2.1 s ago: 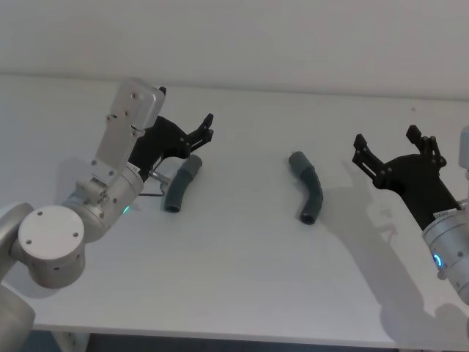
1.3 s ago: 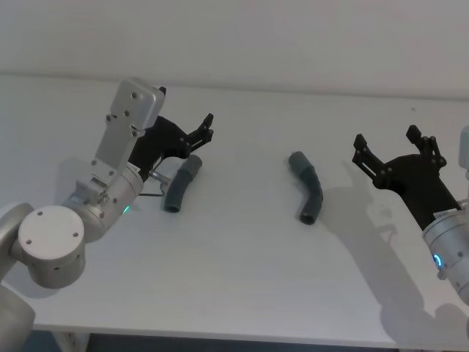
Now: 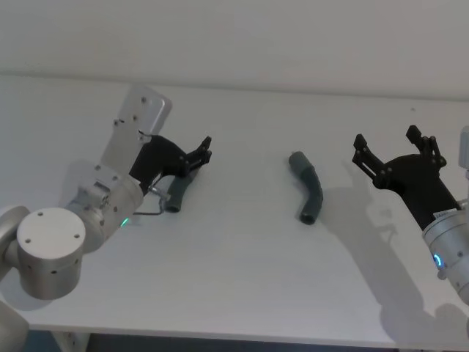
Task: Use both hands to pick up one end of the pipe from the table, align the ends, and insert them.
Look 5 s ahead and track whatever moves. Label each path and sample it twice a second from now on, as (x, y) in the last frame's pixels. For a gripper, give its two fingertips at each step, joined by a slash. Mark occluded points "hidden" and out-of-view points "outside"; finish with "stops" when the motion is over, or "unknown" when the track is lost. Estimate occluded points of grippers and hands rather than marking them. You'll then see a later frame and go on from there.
robot's left gripper: (163, 116)/(207, 143) (155, 138)/(198, 164) (154, 147)/(195, 172) (157, 154)/(196, 178) (161, 154)/(200, 178) (163, 156)/(201, 180) (166, 164)/(198, 183) (174, 171)/(189, 180) stops
robot's right gripper: (358, 137)/(409, 126) (358, 137)/(409, 126) (358, 137)/(409, 126) (358, 137)/(409, 126) (358, 137)/(409, 126) (358, 137)/(409, 126) (358, 137)/(409, 126) (358, 137)/(409, 126) (348, 137)/(398, 122) (329, 148)/(374, 128) (318, 159)/(362, 140)

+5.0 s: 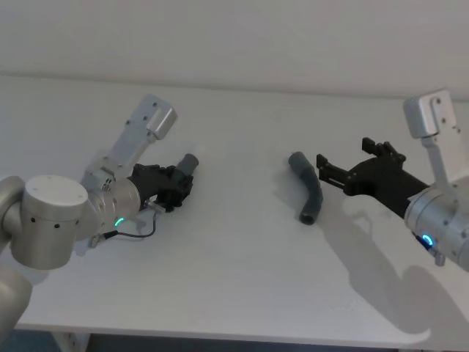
gray corrugated pipe with white connector: (180, 175) (180, 175) (180, 175) (180, 175) (180, 175) (180, 175) (180, 175) (180, 175) (180, 175) (179, 174) (175, 160)
gray corrugated pipe with wide socket: (309, 186) (309, 186) (309, 186) (309, 186) (309, 186) (307, 186) (301, 187) (300, 191) (300, 191) (301, 184) (311, 163)
robot's left gripper: (175, 172)/(188, 180) (175, 172)/(188, 180) (175, 172)/(188, 180) (175, 172)/(188, 180) (175, 172)/(188, 180) (175, 172)/(188, 180) (175, 172)/(188, 180) (175, 172)/(188, 180) (175, 172)/(188, 180) (174, 172)/(188, 180) (170, 154)/(184, 163)
robot's right gripper: (318, 159)/(362, 140) (307, 171)/(350, 153) (295, 179)/(338, 161) (289, 184)/(332, 169) (283, 192)/(325, 178) (282, 193)/(320, 180) (290, 190)/(310, 183) (298, 188)/(305, 186) (298, 188)/(305, 186) (298, 185)/(305, 182) (309, 155)/(315, 152)

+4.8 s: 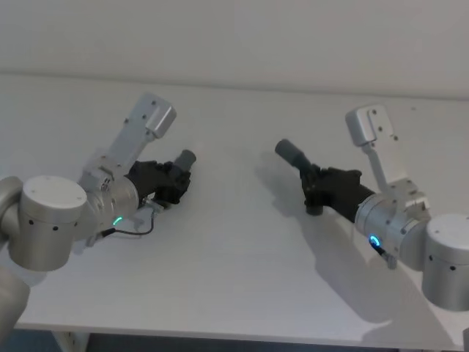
gray corrugated pipe with white connector: (177, 172) (174, 142) (183, 138) (197, 146) (211, 155) (221, 162) (229, 166) (232, 169) (234, 171) (235, 173) (234, 176)
gray corrugated pipe with wide socket: (304, 173) (321, 147) (337, 149) (343, 152) (336, 169) (329, 180) (325, 182) (324, 182) (324, 181) (324, 180) (321, 183)
robot's left gripper: (172, 167)/(186, 176) (169, 133)/(183, 144) (178, 121)/(190, 135) (196, 140)/(205, 155) (212, 148)/(218, 165) (221, 155)/(226, 173) (227, 161)/(231, 179) (232, 160)/(236, 178) (233, 163)/(236, 181) (234, 166)/(237, 184) (235, 169)/(237, 187)
robot's right gripper: (303, 169)/(309, 166) (320, 144)/(326, 141) (336, 147)/(342, 142) (345, 152)/(351, 147) (337, 170)/(342, 164) (329, 184)/(333, 177) (325, 185)/(329, 178) (324, 184)/(328, 177) (326, 181)/(330, 174) (324, 181)/(328, 174) (320, 186)/(324, 178)

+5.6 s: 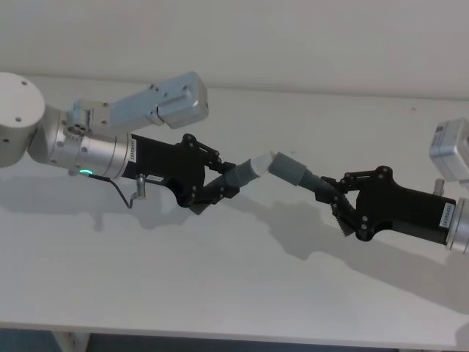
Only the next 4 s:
gray corrugated pipe with white connector: (232, 180) (229, 185) (227, 189) (226, 191) (225, 193) (222, 194) stops
gray corrugated pipe with wide socket: (317, 187) (317, 189) (316, 191) (315, 193) (314, 196) (312, 199) (311, 201) (307, 202) (302, 206)
robot's left gripper: (235, 172)/(236, 191) (232, 177)/(232, 195) (229, 181)/(228, 200) (229, 183)/(227, 202) (228, 185)/(225, 204) (225, 186)/(222, 205) (222, 187)/(217, 206) stops
robot's right gripper: (316, 191)/(319, 183) (316, 191)/(320, 184) (316, 193)/(320, 185) (316, 196)/(318, 188) (314, 201)/(316, 193) (312, 205)/(314, 196) (312, 206)/(314, 197) (309, 207)/(311, 198) (302, 213)/(304, 204)

